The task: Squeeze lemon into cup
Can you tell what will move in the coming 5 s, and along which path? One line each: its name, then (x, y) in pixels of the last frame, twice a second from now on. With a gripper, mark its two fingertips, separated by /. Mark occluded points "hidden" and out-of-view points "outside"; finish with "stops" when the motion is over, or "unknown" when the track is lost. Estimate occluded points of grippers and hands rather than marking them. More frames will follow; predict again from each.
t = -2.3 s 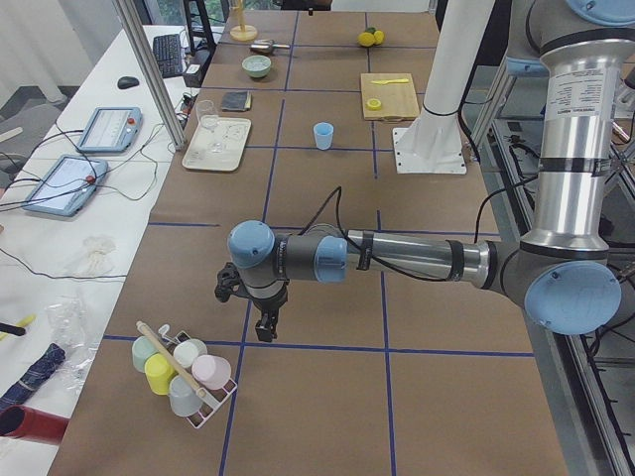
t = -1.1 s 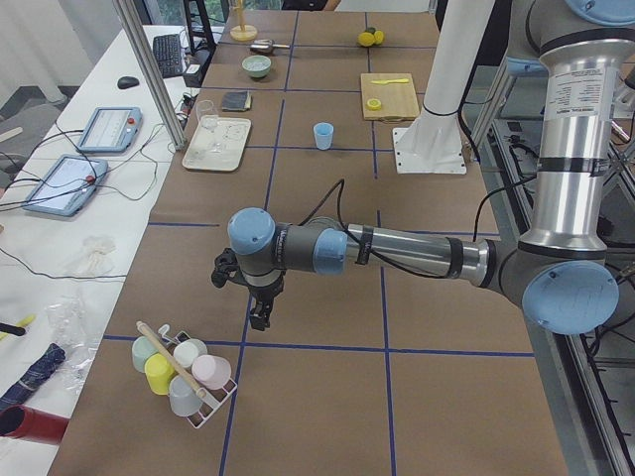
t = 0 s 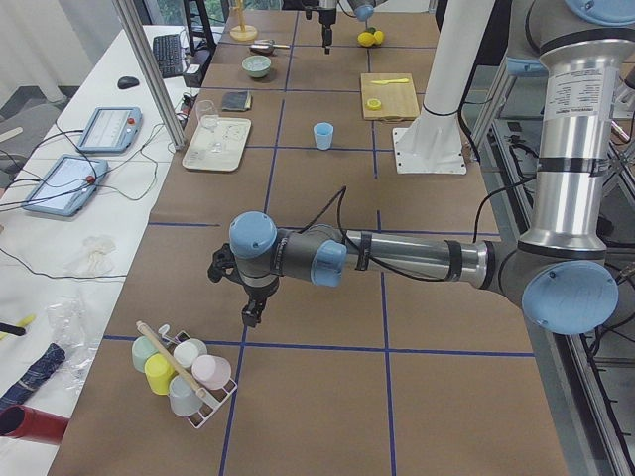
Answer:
robot's right gripper: (332, 58)/(330, 52) (351, 85)/(351, 78) (362, 102)/(363, 93) (370, 108)/(370, 98) (374, 109)/(374, 98) (378, 111)/(377, 99) (379, 111)/(378, 100) (378, 111)/(378, 102) (378, 108)/(378, 101) (378, 104)/(378, 97) (371, 102)/(371, 95)

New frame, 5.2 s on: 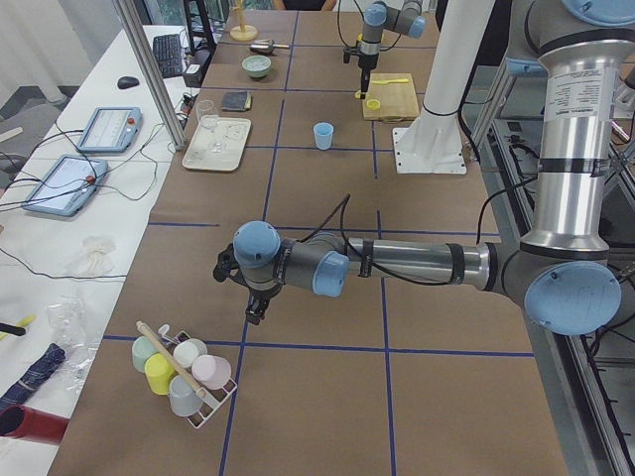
yellow lemon slice: (362, 95) (345, 105) (328, 114) (324, 120) (321, 126) hidden hidden hidden hidden hidden hidden
robot's left gripper: (261, 316)/(277, 285) (262, 315)/(278, 284) (264, 316)/(280, 285) (264, 316)/(280, 285) (264, 316)/(280, 285) (264, 316)/(280, 285) (267, 305)/(280, 274) (276, 264)/(283, 239) (289, 250)/(293, 227) (291, 258)/(295, 238) (291, 257)/(293, 246)
robot's right gripper: (367, 102)/(367, 95) (347, 107)/(349, 101) (330, 121)/(333, 113) (324, 130)/(326, 122) (322, 133)/(326, 125) (323, 133)/(327, 124) (324, 125)/(329, 116) (326, 91)/(330, 83) (328, 77)/(330, 68) stops

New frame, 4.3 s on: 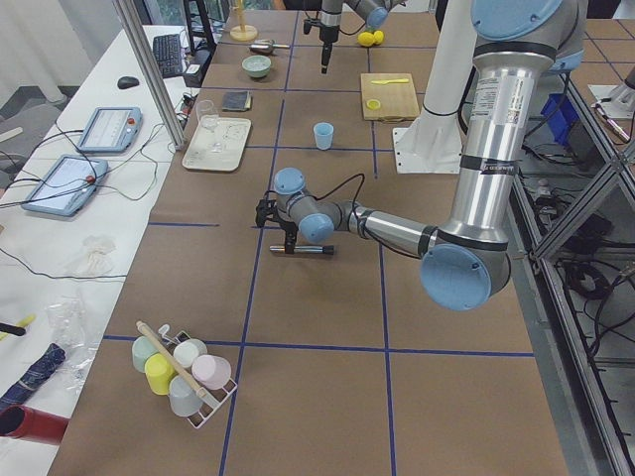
steel muddler with black tip: (303, 249) (302, 248) (302, 246) (302, 209) (302, 156) (302, 116) (302, 91) (304, 96) (306, 101) (310, 106) (311, 112)
robot's left gripper: (291, 254)/(295, 234) (291, 260)/(294, 243) (291, 252)/(292, 245) (283, 217)/(285, 211) (288, 157)/(289, 151) (293, 108)/(294, 102) (294, 87)/(296, 82) (297, 92)/(299, 87) (298, 99)/(301, 94) (302, 104)/(304, 99) (305, 109)/(307, 105)
robot's right gripper: (328, 77)/(330, 68) (328, 77)/(330, 68) (328, 77)/(330, 68) (327, 75)/(330, 67) (326, 71)/(329, 62) (322, 65)/(325, 55) stops

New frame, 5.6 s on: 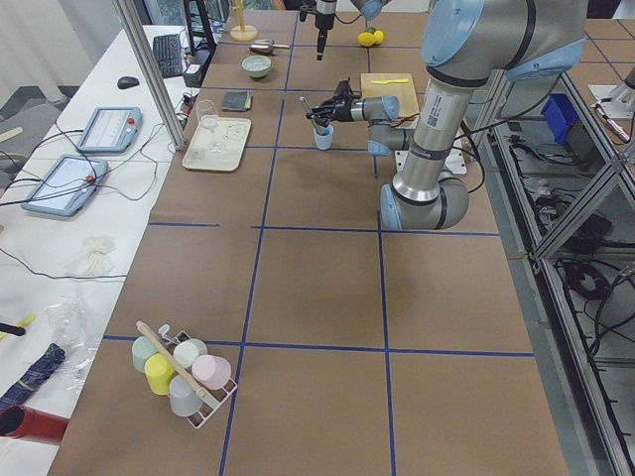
steel muddler with black tip: (313, 118) (313, 119) (311, 109) (308, 97) (291, 122) (267, 173) (279, 201) (290, 230) (299, 250) (303, 248) (306, 245)
robot's left gripper: (306, 117)/(309, 112) (307, 118)/(309, 113) (308, 106)/(311, 102) (305, 77)/(309, 73) (283, 118)/(287, 114) (254, 171)/(259, 167) (269, 220)/(273, 214) (285, 258)/(285, 251) (289, 256)/(289, 250) (294, 251)/(295, 245) (296, 249)/(298, 243)

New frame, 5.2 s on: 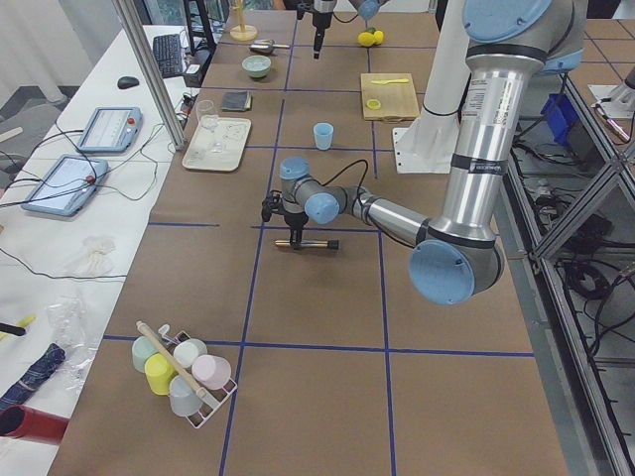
robot's left gripper: (297, 250)/(298, 243) (297, 251)/(299, 245) (297, 251)/(299, 244) (296, 251)/(299, 239) (285, 239)/(292, 218) (265, 262)/(278, 238) (261, 309)/(277, 280) (271, 324)/(283, 291) (282, 335)/(291, 301) (286, 340)/(294, 305) (288, 346)/(295, 311)
robot's right gripper: (320, 62)/(323, 53) (320, 62)/(323, 53) (321, 62)/(323, 52) (321, 61)/(324, 52) (321, 58)/(324, 48) (318, 38)/(319, 29) (320, 20)/(319, 11) (323, 12)/(323, 4) stops

